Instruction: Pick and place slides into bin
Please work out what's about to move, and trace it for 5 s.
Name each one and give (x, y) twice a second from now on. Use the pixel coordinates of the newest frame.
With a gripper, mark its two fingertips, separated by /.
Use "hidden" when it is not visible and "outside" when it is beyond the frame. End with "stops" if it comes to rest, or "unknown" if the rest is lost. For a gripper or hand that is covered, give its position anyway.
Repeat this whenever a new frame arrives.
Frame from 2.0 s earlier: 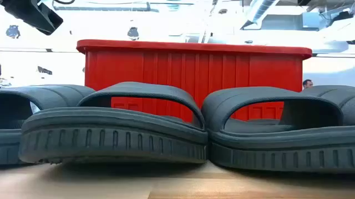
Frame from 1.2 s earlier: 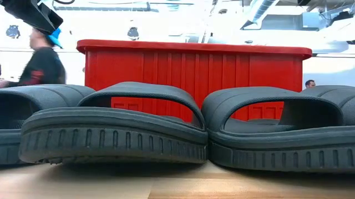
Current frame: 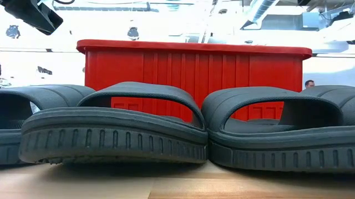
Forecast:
robot's left gripper: (56, 30)/(56, 30) (56, 30)/(56, 30) (56, 30)/(56, 30) (56, 30)/(56, 30) (56, 30)/(56, 30) (62, 27)/(62, 27) outside outside outside outside outside

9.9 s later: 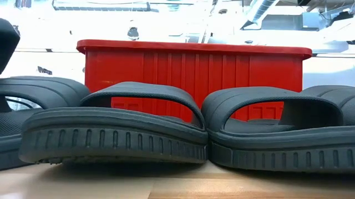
black slide sandal: (32, 121) (32, 120) (31, 101) (30, 77) (30, 63) hidden hidden hidden (179, 6) (174, 26) (171, 39)
robot's left gripper: outside outside outside outside outside outside outside outside outside (172, 3)/(172, 3) (169, 20)/(169, 20)

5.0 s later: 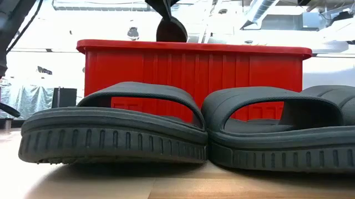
robot's left gripper: (169, 20)/(169, 20) (158, 24)/(158, 24) (159, 48)/(159, 48) (156, 59)/(156, 59) (160, 78)/(160, 78) (161, 77)/(161, 77) (163, 89)/(163, 89) (161, 101)/(161, 101) (161, 107)/(161, 107) stops

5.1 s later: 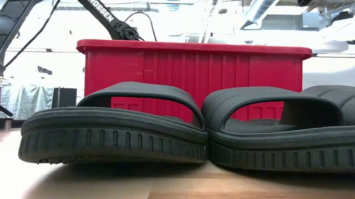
robot's left gripper: (164, 106)/(159, 108) (161, 108)/(156, 110) (159, 96)/(154, 97) (160, 68)/(156, 68) (164, 22)/(160, 16) outside outside outside outside outside outside

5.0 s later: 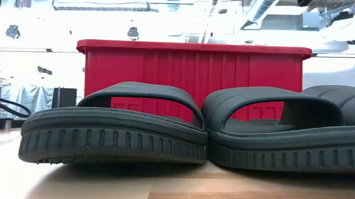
robot's left gripper: outside outside outside outside outside (100, 0)/outside outside outside outside outside outside
robot's right gripper: outside outside outside outside outside outside outside outside (255, 14)/(255, 14) (243, 49)/(243, 49) (267, 46)/(265, 49)

